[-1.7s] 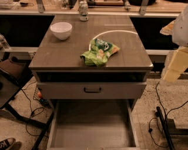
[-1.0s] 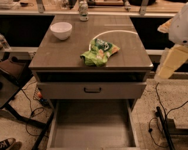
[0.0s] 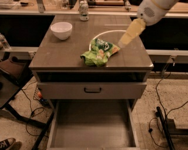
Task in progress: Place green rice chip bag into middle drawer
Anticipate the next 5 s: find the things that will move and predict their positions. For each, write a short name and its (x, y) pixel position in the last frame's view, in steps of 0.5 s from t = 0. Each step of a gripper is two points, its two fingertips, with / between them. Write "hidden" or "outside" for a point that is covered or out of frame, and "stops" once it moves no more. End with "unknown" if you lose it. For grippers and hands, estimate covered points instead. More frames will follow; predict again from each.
robot gripper: (120, 46)/(144, 18) (112, 40)/(141, 23) (104, 43)/(139, 30) (97, 48)/(135, 36) (90, 46)/(130, 36) (85, 45)/(126, 37) (87, 49)/(125, 46) (90, 54)/(121, 55) (90, 55)/(115, 57) (90, 55)/(111, 57) (90, 55)/(110, 57)

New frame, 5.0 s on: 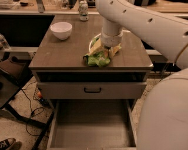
green rice chip bag: (101, 53) (113, 55) (126, 58) (139, 65) (152, 80) (158, 94) (160, 99) (160, 100) (151, 113) (137, 127) (121, 134)
robot gripper: (90, 55)/(110, 57) (103, 57)/(121, 58) (115, 59)/(131, 60) (127, 66)/(142, 66) (139, 82)/(156, 80) (147, 97)/(157, 93) (149, 103)/(157, 99) (148, 104)/(156, 100) (139, 116)/(147, 112) (126, 131)/(133, 126) (112, 139)/(119, 134)

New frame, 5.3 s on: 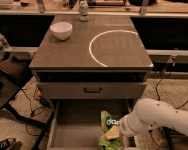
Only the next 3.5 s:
green rice chip bag: (111, 134) (101, 130) (97, 129) (94, 127) (89, 122) (90, 122) (91, 123) (96, 133)
robot gripper: (103, 138)/(110, 133) (94, 134)/(100, 129) (90, 132)/(97, 128) (87, 129)/(93, 125) (83, 123)/(89, 120) (83, 124)/(90, 119) (84, 125)/(91, 117) (83, 123)/(99, 112)

